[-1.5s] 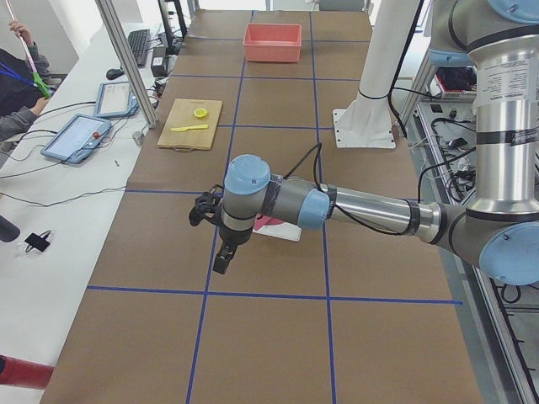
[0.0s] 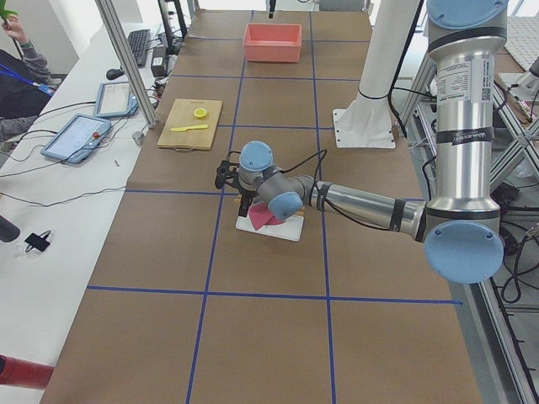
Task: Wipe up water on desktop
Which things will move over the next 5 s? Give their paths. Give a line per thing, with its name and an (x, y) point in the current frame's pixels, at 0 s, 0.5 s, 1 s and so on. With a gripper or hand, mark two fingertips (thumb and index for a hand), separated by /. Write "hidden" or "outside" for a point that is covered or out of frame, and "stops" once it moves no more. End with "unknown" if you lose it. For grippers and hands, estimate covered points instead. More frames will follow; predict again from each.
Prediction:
pink cloth: (269, 211) (268, 211) (267, 210) (261, 200) (238, 162) (241, 130) (247, 100) (258, 90) hidden hidden hidden
robot's left gripper: (244, 212)/(251, 189) (258, 214)/(263, 198) (259, 205)/(260, 202) (254, 195)/(254, 193) (235, 156)/(235, 155) (230, 115)/(230, 114) (240, 91)/(240, 90) (258, 77)/(257, 76) (263, 78)/(262, 75) (251, 107)/(247, 84) (222, 158)/(227, 136)
robot's right gripper: (270, 20)/(270, 13) (269, 21)/(270, 14) (269, 21)/(269, 14) (268, 22)/(268, 15) (261, 31)/(259, 24) (261, 59)/(254, 51) (271, 77)/(261, 67) (269, 82)/(260, 73) (263, 78)/(262, 77) (256, 68)/(256, 67) (255, 63)/(255, 62)

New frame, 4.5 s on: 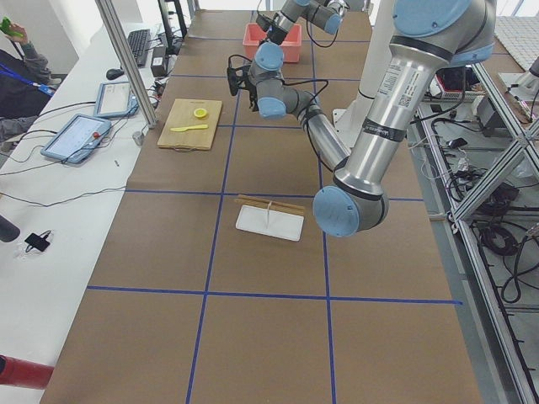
pink cloth: hidden hidden hidden (271, 87) (269, 106) (270, 110) (275, 88) (277, 79) (273, 87) (271, 87) (272, 56)
human hand on the right: (9, 37)/(9, 28) (7, 36)/(8, 27) (5, 36)/(6, 27) (4, 35)/(6, 27) (6, 34)/(7, 26) (7, 33)/(9, 25) (7, 32)/(9, 24) (8, 32)/(10, 24) (9, 34)/(12, 26) (11, 35)/(15, 28) (13, 36)/(20, 30)
robot's left gripper: (249, 108)/(246, 86) (220, 163)/(227, 140) (204, 238)/(219, 215) (206, 265)/(220, 239) (209, 268)/(223, 242) (211, 270)/(225, 244) stops
robot's right gripper: (256, 67)/(255, 67) (255, 63)/(255, 62) (266, 65)/(266, 65) (268, 77)/(268, 77) (263, 102)/(263, 102) (269, 106)/(269, 106) (277, 70)/(277, 70) (276, 75)/(276, 75) (273, 105)/(273, 105) (268, 78)/(268, 78) (260, 32)/(260, 32)

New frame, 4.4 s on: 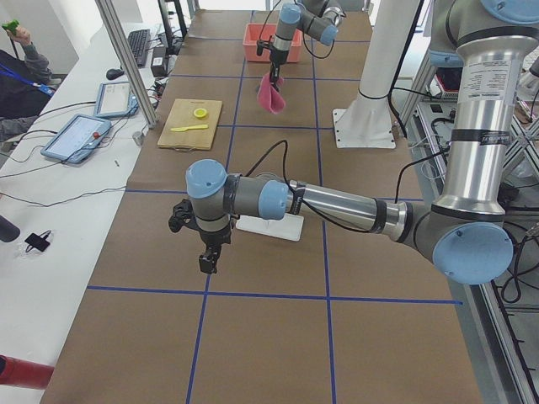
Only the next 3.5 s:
pink cloth: (270, 94) (271, 63) (272, 31) (273, 23) (274, 37) (275, 42) stops
human hand on the right: (10, 35)/(13, 28) (13, 36)/(19, 29) (16, 36)/(24, 31) stops
robot's left gripper: (213, 270)/(226, 244) (213, 271)/(226, 244) (213, 271)/(226, 244) (213, 271)/(226, 244) (218, 275)/(230, 248) (233, 283)/(243, 255) (241, 285)/(249, 256) (241, 286)/(250, 257)
robot's right gripper: (269, 89)/(269, 89) (261, 40)/(260, 40) (267, 10)/(267, 10) (278, 5)/outside outside stops

